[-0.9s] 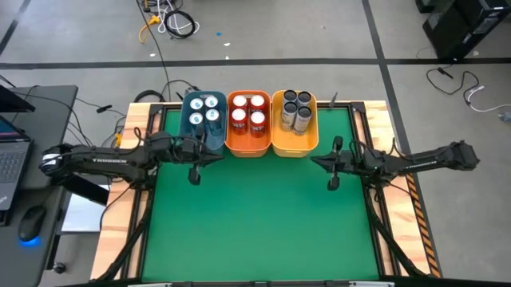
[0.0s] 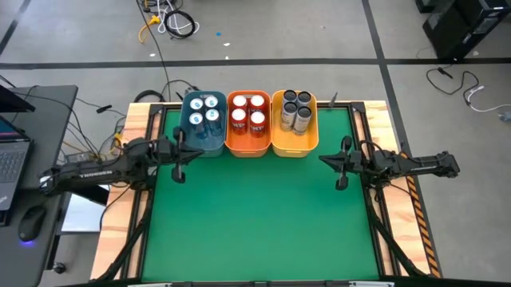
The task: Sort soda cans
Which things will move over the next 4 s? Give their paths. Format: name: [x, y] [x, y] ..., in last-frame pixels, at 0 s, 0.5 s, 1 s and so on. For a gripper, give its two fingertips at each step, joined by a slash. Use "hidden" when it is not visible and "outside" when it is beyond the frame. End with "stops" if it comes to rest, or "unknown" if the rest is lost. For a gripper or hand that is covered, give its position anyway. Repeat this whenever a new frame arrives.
robot's right gripper: [319, 157]/[319, 157] [319, 156]/[319, 156] [318, 154]/[318, 154] [317, 152]/[317, 152] [316, 152]/[316, 152] [318, 144]/[318, 143] stops

